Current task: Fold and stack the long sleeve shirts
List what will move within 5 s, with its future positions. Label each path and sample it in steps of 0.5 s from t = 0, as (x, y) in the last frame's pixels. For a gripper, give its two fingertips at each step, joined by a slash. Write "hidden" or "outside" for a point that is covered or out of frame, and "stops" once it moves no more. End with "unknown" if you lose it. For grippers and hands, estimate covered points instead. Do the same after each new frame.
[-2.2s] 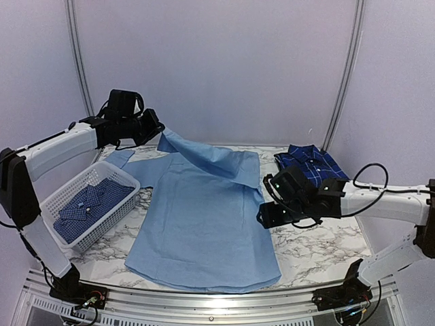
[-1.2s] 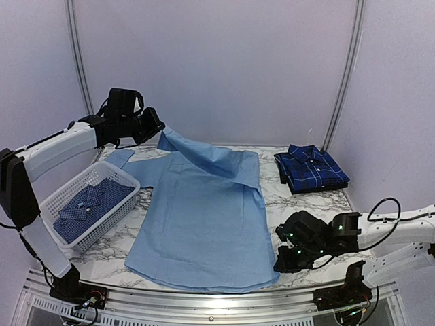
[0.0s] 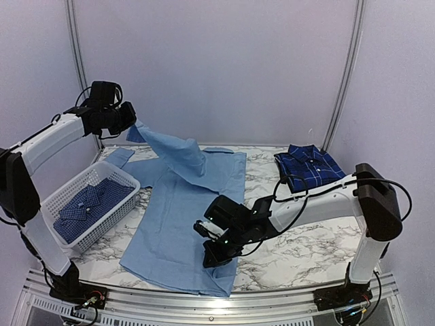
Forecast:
robot's left gripper: (135, 119)/(135, 119) (132, 119)/(132, 119) (131, 119)/(131, 119) (132, 119)/(132, 119) (134, 119)/(134, 119) (127, 114)/(127, 114) (149, 136)/(149, 136) (196, 169)/(196, 169) (214, 188)/(214, 188) (211, 179)/(212, 179) (213, 219)/(213, 219)
robot's right gripper: (204, 266)/(204, 266) (208, 270)/(208, 270) (202, 275)/(203, 274) (205, 239)/(217, 236) (242, 165)/(245, 166) (233, 163)/(235, 164) (230, 168)/(232, 169) (239, 162)/(240, 163) stops

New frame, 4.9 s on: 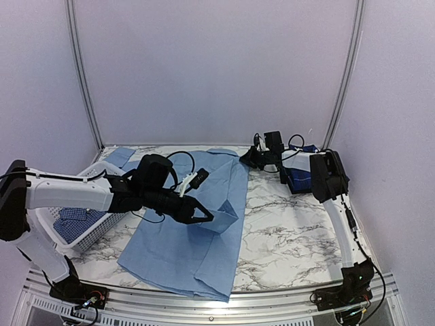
robot's left gripper: (212, 219)/(213, 219) (215, 207)/(215, 208) (211, 245)/(214, 247) (197, 241)/(206, 247) (206, 258)/(216, 267) (206, 266)/(217, 276) (209, 267)/(217, 274) (212, 267)/(212, 267) (218, 265)/(218, 265) (218, 265)/(218, 265) (218, 268)/(220, 270)
robot's right gripper: (241, 160)/(243, 161) (242, 160)/(243, 161) (242, 161)/(244, 162) (241, 150)/(244, 152) (240, 162)/(244, 163) (247, 160)/(251, 161) (250, 161)/(253, 162) (249, 160)/(253, 161) (249, 160)/(253, 162) (241, 160)/(244, 161) (230, 166)/(233, 167)

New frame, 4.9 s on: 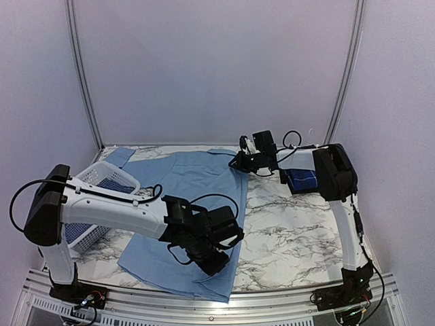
light blue long sleeve shirt: (188, 217) (188, 217) (188, 217) (191, 217) (206, 214) (219, 213) stops
white plastic laundry basket: (88, 207) (88, 207) (88, 207) (88, 207) (88, 207) (87, 207) (83, 209) (80, 210) (69, 215) stops
blue small-checked shirt: (90, 209) (90, 209) (90, 209) (90, 209) (90, 209) (90, 209) (86, 210) (83, 211) (74, 216) stops
robot's left gripper: (218, 268)/(219, 269) (215, 262)/(226, 271) (195, 235)/(204, 237) (196, 239)/(202, 240) (231, 240)/(236, 240) (230, 226)/(238, 227) (183, 175)/(192, 173) (149, 184)/(157, 181) (126, 173)/(134, 170) (126, 165)/(136, 163) (126, 166)/(135, 165)
robot's right gripper: (230, 165)/(233, 166) (232, 166)/(234, 168) (221, 165)/(224, 166) (218, 179)/(221, 180) (235, 167)/(238, 169) (240, 161)/(245, 164) (225, 153)/(232, 156) (224, 161)/(231, 164) (226, 164)/(233, 167) (226, 161)/(233, 164) (228, 160)/(235, 163)

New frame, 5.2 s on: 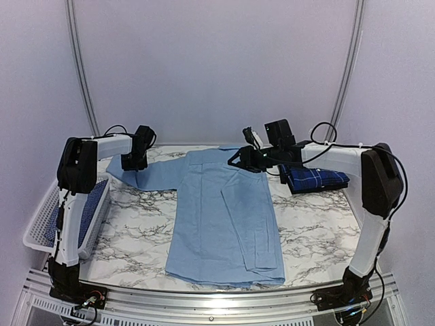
robot's left gripper: (127, 167)/(135, 167) (130, 170)/(132, 170) (146, 160)/(146, 160) (155, 166)/(155, 166) (173, 190)/(173, 190) (164, 214)/(164, 214) (164, 214)/(164, 214) (164, 214)/(164, 214) (165, 213)/(165, 213) (171, 204)/(173, 204) (169, 199)/(178, 198)
robot's right gripper: (228, 163)/(236, 165) (228, 163)/(236, 165) (229, 163)/(236, 165) (229, 166)/(237, 168) (215, 179)/(223, 179) (194, 186)/(203, 186) (190, 188)/(198, 188) (187, 187)/(192, 187) (189, 187)/(189, 187) (195, 160)/(195, 160) (222, 142)/(222, 142)

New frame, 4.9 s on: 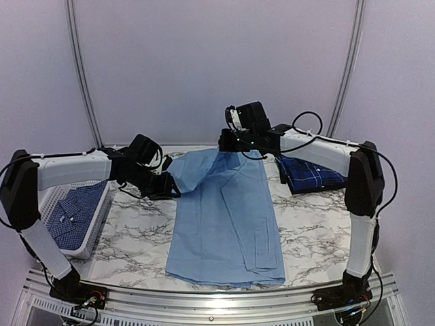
light blue long sleeve shirt: (224, 217) (224, 216) (224, 216) (227, 214) (233, 214) (240, 215) (241, 214) (241, 215) (241, 217) stops
robot's left gripper: (171, 197)/(180, 196) (157, 251)/(166, 251) (165, 267)/(169, 267) (176, 262)/(176, 262) (211, 249)/(211, 249) (221, 263)/(221, 263) (224, 263)/(224, 263) (220, 264)/(230, 265) (213, 217)/(221, 214) (202, 193)/(209, 190) (194, 213)/(204, 208)
robot's right gripper: (219, 143)/(219, 143) (231, 134)/(231, 134) (234, 128)/(234, 128) (241, 120)/(241, 120) (271, 98)/(271, 98) (290, 107)/(290, 107) (292, 103)/(292, 103) (291, 106)/(291, 106) (264, 136)/(264, 136) (223, 211)/(223, 211) (230, 231)/(230, 231)

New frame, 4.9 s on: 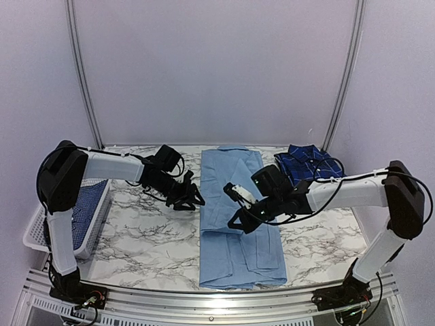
robot's left gripper: (195, 209)/(204, 204) (200, 228)/(210, 225) (198, 234)/(207, 232) (218, 202)/(227, 199) (226, 194)/(232, 192) (230, 191)/(230, 191) (227, 186)/(227, 186) (218, 193)/(218, 193) (216, 198)/(216, 198) (214, 199)/(214, 199) (209, 195)/(216, 193)
robot's right gripper: (228, 226)/(228, 226) (231, 247)/(231, 247) (233, 255)/(233, 255) (235, 249)/(235, 249) (235, 245)/(235, 245) (235, 245)/(235, 245) (237, 246)/(237, 246) (241, 255)/(241, 255) (242, 257)/(242, 257) (240, 256)/(245, 253) (244, 227)/(255, 222)

